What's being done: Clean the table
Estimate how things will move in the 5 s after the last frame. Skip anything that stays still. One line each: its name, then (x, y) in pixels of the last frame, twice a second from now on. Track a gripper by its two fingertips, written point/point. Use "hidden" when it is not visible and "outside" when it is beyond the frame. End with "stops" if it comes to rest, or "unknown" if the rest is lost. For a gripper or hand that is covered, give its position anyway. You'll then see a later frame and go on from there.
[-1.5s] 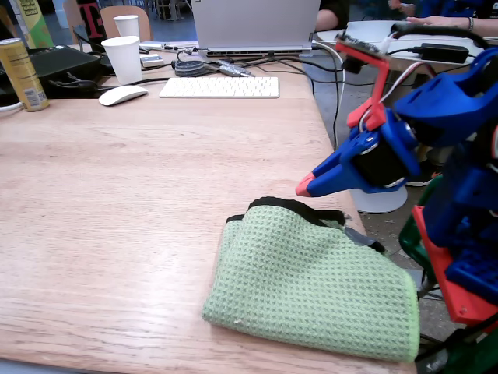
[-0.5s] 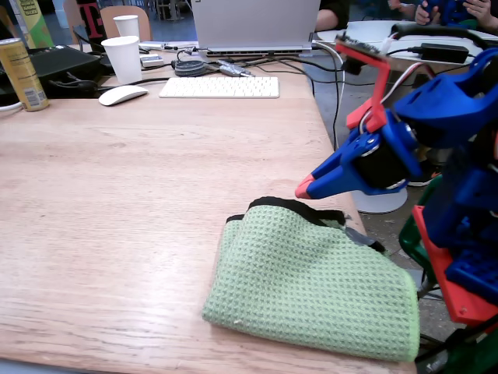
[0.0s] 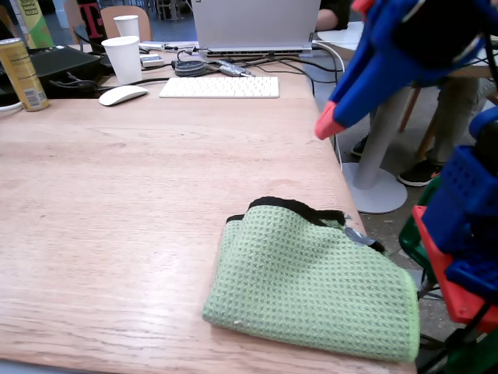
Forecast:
green cloth: (310, 283) (310, 283) (310, 283) (310, 283) (306, 261) (302, 238) (300, 211) (309, 162) (317, 113) (193, 152) (149, 193)
blue robot gripper: (320, 138)/(317, 132) (328, 176)/(308, 153) (336, 214)/(299, 175) (344, 252)/(289, 196) (333, 242)/(297, 201) (323, 232)/(304, 206) (316, 215)/(312, 201) (323, 166)/(321, 156) (331, 117)/(330, 111) (234, 161)/(230, 150) (194, 201)/(189, 188)

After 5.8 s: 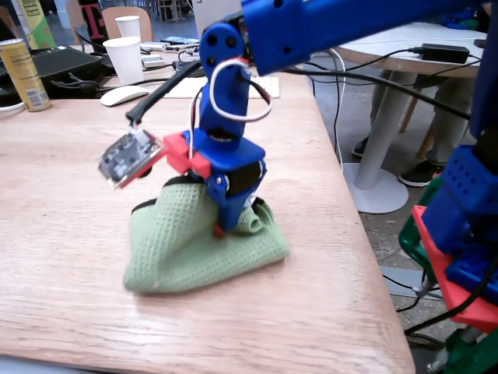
green cloth: (200, 238) (246, 160) (249, 132) (187, 177) (125, 222) (117, 226) (191, 166) (265, 107) (271, 142) (278, 178) (284, 213)
blue robot gripper: (217, 235)/(213, 223) (259, 164)/(257, 156) (262, 137)/(261, 131) (205, 177)/(205, 168) (148, 216)/(148, 205) (142, 219)/(142, 207) (211, 166)/(211, 158) (280, 114)/(279, 108) (298, 148)/(294, 140) (316, 182)/(309, 172) (335, 217)/(324, 204)

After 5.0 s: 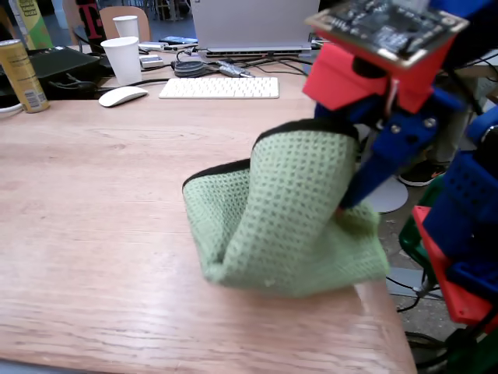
green cloth: (284, 213) (296, 240) (308, 267) (317, 289) stops
blue robot gripper: (335, 217)/(324, 204) (324, 223)/(304, 193) (314, 230)/(284, 182) (306, 223)/(273, 168) (306, 159)/(299, 145) (309, 183)/(307, 178) (312, 211)/(310, 206) stops

